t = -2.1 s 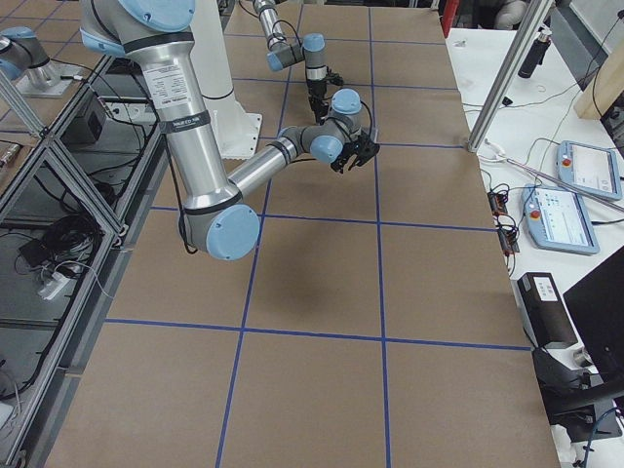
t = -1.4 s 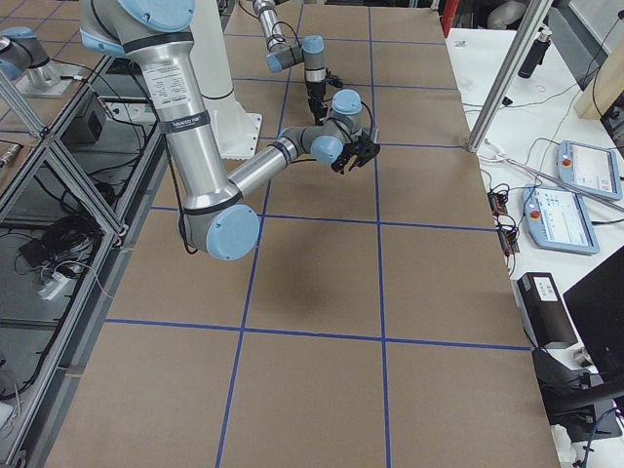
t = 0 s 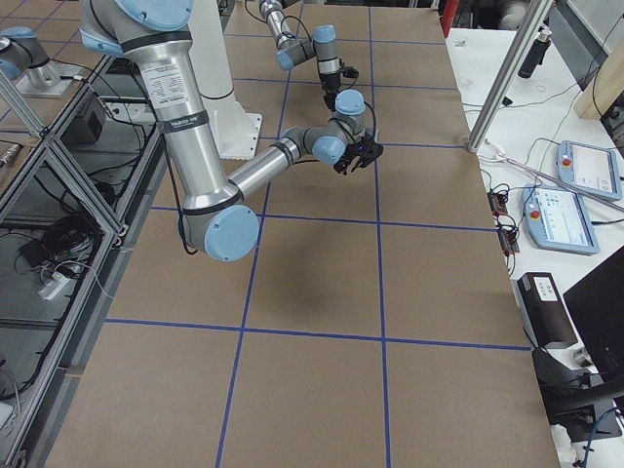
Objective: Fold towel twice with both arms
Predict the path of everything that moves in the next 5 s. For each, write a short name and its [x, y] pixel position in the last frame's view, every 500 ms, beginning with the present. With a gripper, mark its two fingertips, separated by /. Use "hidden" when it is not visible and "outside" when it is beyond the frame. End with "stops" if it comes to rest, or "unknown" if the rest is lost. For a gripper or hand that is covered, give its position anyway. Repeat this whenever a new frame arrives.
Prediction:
robot's left gripper: [336, 118]/[336, 118] [353, 119]/[353, 119] [366, 120]/[366, 120] [373, 119]/[373, 119] [377, 119]/[377, 119] [381, 123]/[381, 123] [385, 117]/[393, 119] [379, 109]/[392, 111] [366, 96]/[376, 98] stops
robot's right gripper: [363, 158]/[345, 172] [365, 161]/[347, 176] [366, 164]/[348, 179] [366, 166]/[348, 181] [366, 165]/[348, 180] [366, 165]/[348, 180] [367, 163]/[350, 178] [374, 149]/[358, 164] [377, 134]/[363, 151] [368, 124]/[358, 142] [369, 129]/[363, 143]

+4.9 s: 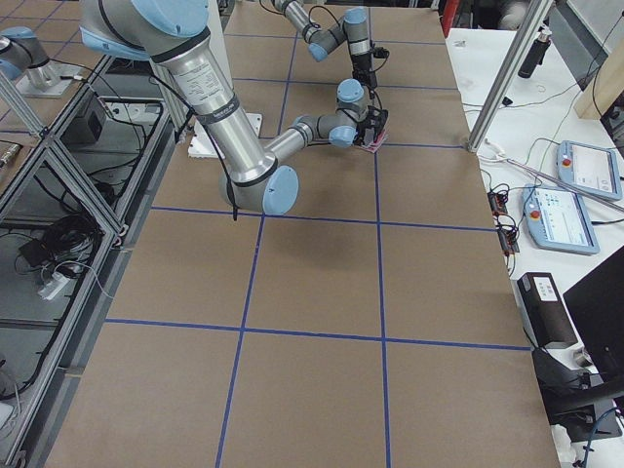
robot's right gripper: [368, 127]/[362, 142] [371, 130]/[364, 144] [373, 131]/[365, 145] [372, 135]/[365, 148] stops

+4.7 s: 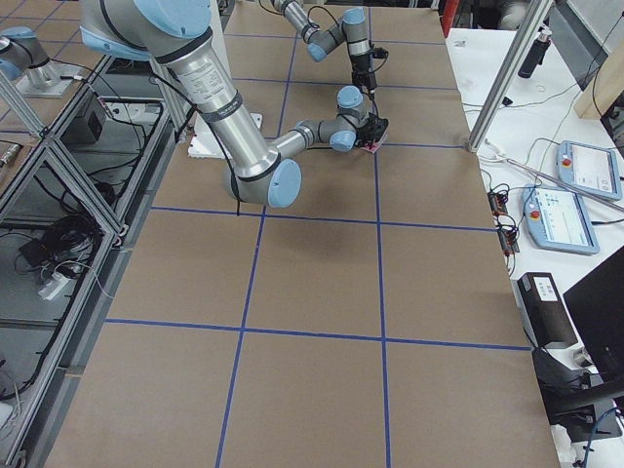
robot's left gripper: [362, 94]/[372, 97] [362, 94]/[372, 97] [362, 95]/[372, 97] [362, 95]/[372, 97] [362, 95]/[372, 97] [362, 96]/[372, 99] [363, 97]/[373, 100] [368, 107]/[379, 109] [372, 116]/[379, 116] [371, 123]/[371, 123] [370, 125]/[370, 125]
robot's right gripper: [370, 139]/[368, 143] [369, 140]/[368, 142] [369, 141]/[369, 141] [377, 138]/[376, 139] [379, 140]/[379, 141] [380, 141]/[380, 142] [381, 144]/[380, 144] stops

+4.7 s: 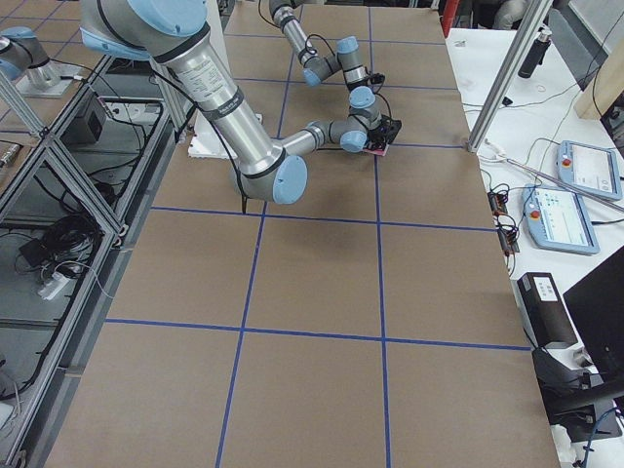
robot's left gripper: [370, 124]/[370, 124] [370, 125]/[370, 125] [371, 125]/[371, 125] [372, 125]/[372, 125] [372, 125]/[372, 125] [372, 125]/[372, 125] [373, 123]/[373, 123] [381, 104]/[381, 104] [384, 66]/[386, 66] [377, 36]/[379, 41] [376, 11]/[374, 21]
robot's right gripper: [382, 146]/[382, 146] [382, 146]/[382, 147] [382, 146]/[382, 147] [383, 147]/[383, 147] [384, 147]/[384, 148] [386, 148]/[386, 149] [394, 139]/[385, 155] [402, 146]/[392, 165] [409, 183]/[404, 206] [415, 228]/[417, 254] [418, 255]/[424, 283]

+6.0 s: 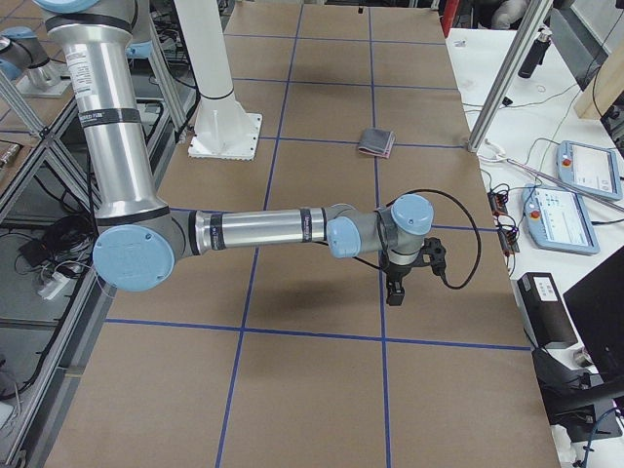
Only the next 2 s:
robot's right gripper: [387, 270]/[391, 300] [383, 261]/[387, 291] [378, 256]/[381, 286] [373, 256]/[376, 286] [371, 257]/[374, 287]

